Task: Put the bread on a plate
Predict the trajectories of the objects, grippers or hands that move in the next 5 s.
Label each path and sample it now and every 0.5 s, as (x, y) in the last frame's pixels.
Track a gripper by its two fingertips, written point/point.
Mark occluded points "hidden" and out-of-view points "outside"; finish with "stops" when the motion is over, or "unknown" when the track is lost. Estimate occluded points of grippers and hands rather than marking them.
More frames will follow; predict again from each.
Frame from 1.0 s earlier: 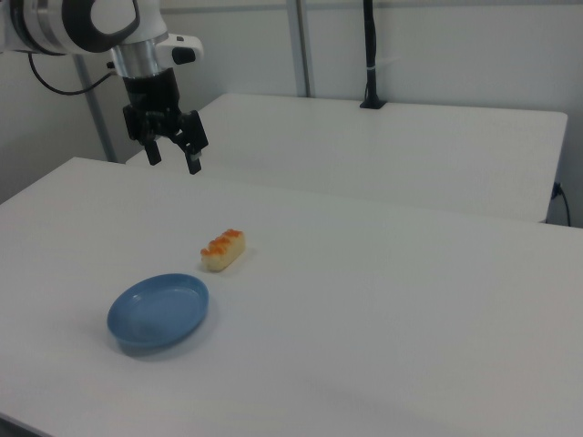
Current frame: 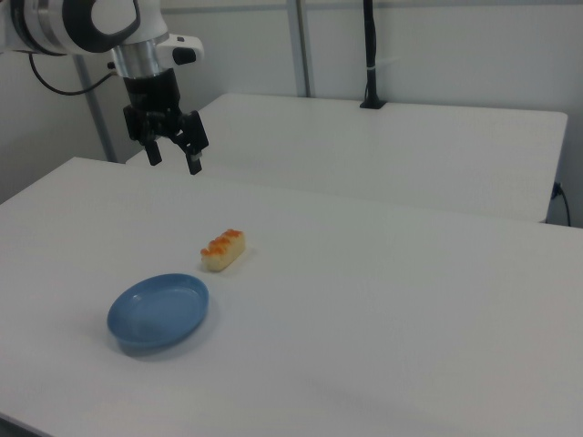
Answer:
gripper: (197, 172)/(161, 165) (197, 173)/(161, 165) (198, 178)/(162, 171) (204, 180)/(168, 172) (216, 182)/(181, 175) (223, 184)/(189, 177) (226, 187)/(191, 180) (239, 198)/(205, 191) (233, 223)/(202, 216) (234, 239)/(205, 232) (239, 260)/(213, 253)

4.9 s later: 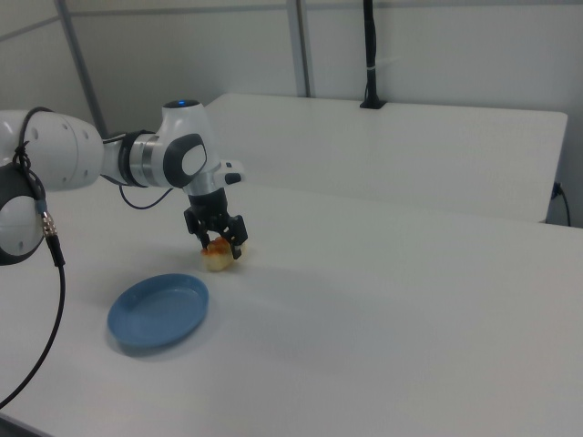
toasted bread loaf: (223, 249) (222, 241) (221, 233) (213, 235) (186, 266) (167, 288) (157, 301) stops
gripper: (239, 258)/(211, 251) (238, 258)/(220, 253) (238, 244)/(222, 239) (228, 234)/(211, 229) (199, 261)/(179, 257) (180, 300)/(159, 296) (172, 308)/(152, 304) (181, 301)/(149, 294) (180, 217)/(147, 211) (189, 172)/(151, 167) unknown

